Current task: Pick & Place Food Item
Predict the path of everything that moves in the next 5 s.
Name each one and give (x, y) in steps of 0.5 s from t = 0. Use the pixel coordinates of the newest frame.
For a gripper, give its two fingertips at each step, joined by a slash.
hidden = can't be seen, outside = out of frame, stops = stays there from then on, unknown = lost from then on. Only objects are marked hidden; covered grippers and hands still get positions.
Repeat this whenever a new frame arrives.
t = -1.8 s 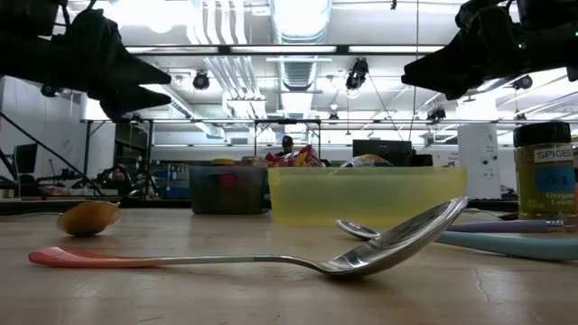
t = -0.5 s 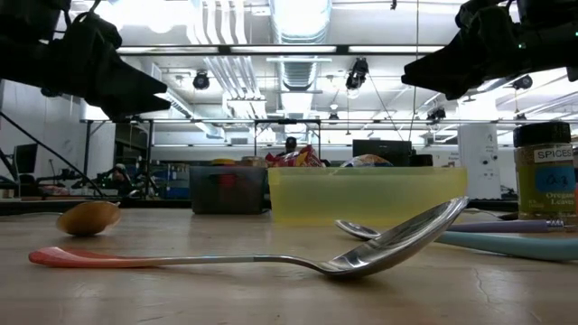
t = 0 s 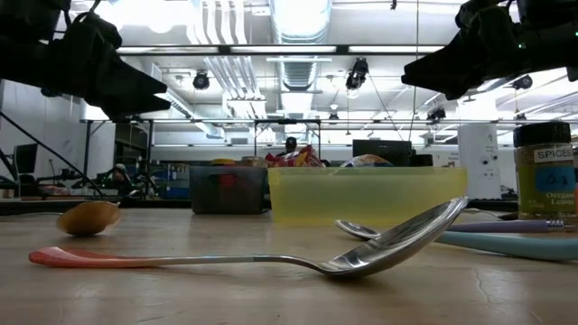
robot's left gripper: (171, 105)/(166, 89) (168, 113)/(163, 99) (158, 138)/(151, 132) (150, 151)/(142, 148) (149, 153)/(140, 151) (149, 153)/(140, 151) (149, 154)/(140, 152) (148, 154)/(139, 153) (148, 154)/(139, 153) (148, 155)/(139, 153) (146, 157)/(137, 157)
robot's right gripper: (403, 71)/(401, 80) (403, 71)/(401, 80) (402, 67)/(401, 79) (410, 74)/(418, 84) (428, 109)/(441, 111) (423, 139)/(436, 139) (414, 139)/(430, 140) (409, 151)/(432, 148) (406, 166)/(429, 161) (412, 171)/(428, 167) (414, 173)/(429, 170)

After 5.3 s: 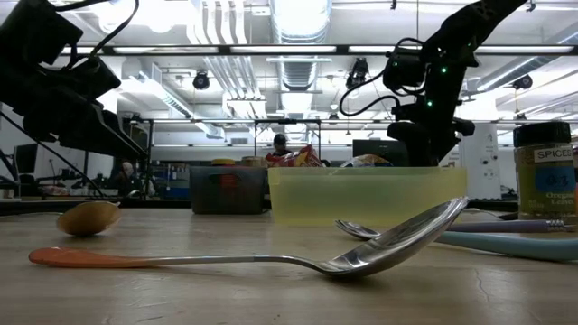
orange spice jar with black lid: (421, 183) (429, 171) (426, 146) (389, 118) (332, 110) (298, 119) (282, 132) (265, 145) (264, 146) (266, 144) (262, 156)
robot's right gripper: (415, 173)/(430, 170) (418, 162)/(434, 159) (416, 128)/(430, 131) (387, 94)/(399, 101) (324, 89)/(335, 97) (281, 99)/(292, 105) (258, 96)/(269, 102) (257, 124)/(269, 127) (267, 127)/(280, 129) (262, 124)/(275, 126) (260, 134)/(273, 136)

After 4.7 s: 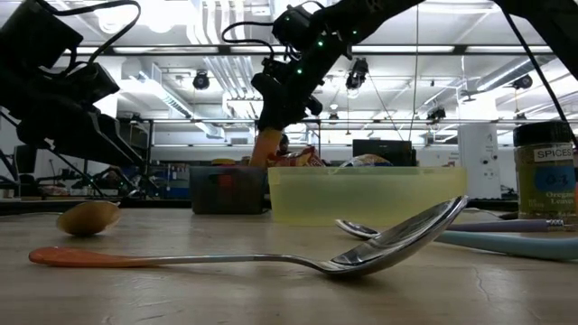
orange spice jar with black lid: (265, 147) (261, 162) (261, 162) (257, 170) (253, 178) (251, 182) stops
robot's right gripper: (261, 127)/(274, 129) (261, 139)/(274, 141) (259, 139)/(272, 141) (256, 137)/(273, 141) (253, 130)/(270, 136) (293, 101)/(309, 113) (375, 77)/(390, 89) (470, 85)/(486, 102) (515, 104)/(534, 119) (519, 129)/(538, 135) (532, 150)/(550, 152)

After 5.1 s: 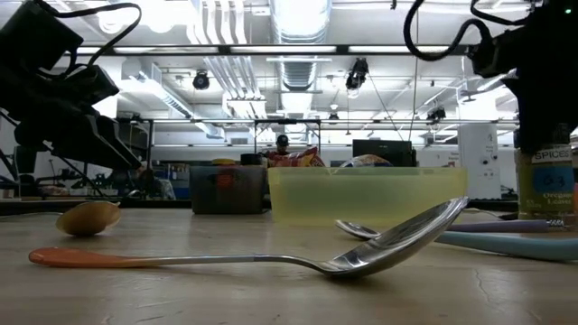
oregano jar with blue label: (545, 177) (545, 177) (544, 173) (543, 169) (523, 159) (429, 123) (336, 87) (275, 104) (266, 126) (265, 140) (265, 149)
robot's right gripper: (529, 154)/(547, 155) (530, 169)/(548, 168) (530, 168)/(542, 168) (529, 168)/(542, 168) (523, 143)/(535, 147) (413, 68)/(422, 77) (323, 61)/(334, 72) (272, 91)/(283, 98) (259, 117)/(272, 121) (259, 134)/(272, 137) (263, 139)/(276, 141)

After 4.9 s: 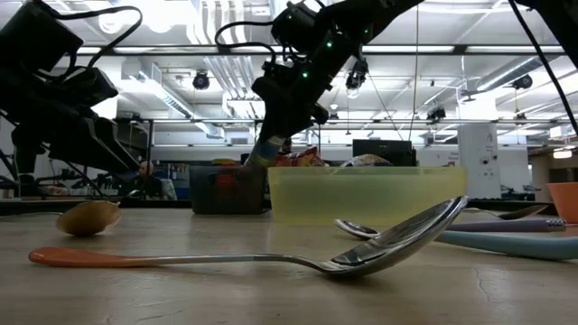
oregano jar with blue label: (266, 150) (261, 148) (259, 163) (256, 171) (252, 178) stops
robot's right gripper: (263, 138)/(275, 140) (258, 134)/(271, 137) (259, 149)/(272, 151) (259, 146)/(273, 148) (253, 143)/(275, 147) (252, 126)/(274, 131) (268, 87)/(287, 97) (304, 69)/(324, 79) (380, 69)/(395, 85) (449, 114)/(470, 124) (475, 149)/(496, 146)

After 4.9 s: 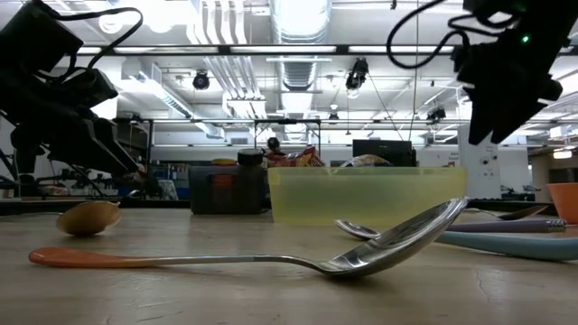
metal spoon: (493, 213) (493, 213) (493, 213) (493, 213) (493, 213) (491, 213) (487, 213) (487, 212) (486, 206) (477, 181) (479, 183)
robot's right gripper: (473, 144)/(495, 143) (473, 169)/(495, 164) (471, 194)/(492, 190) (475, 213)/(497, 210) (472, 216)/(493, 214) (473, 215)/(482, 215) (476, 214)/(476, 214) (476, 214)/(478, 214) (476, 208)/(478, 208) (468, 180)/(471, 180) (464, 161)/(466, 162)

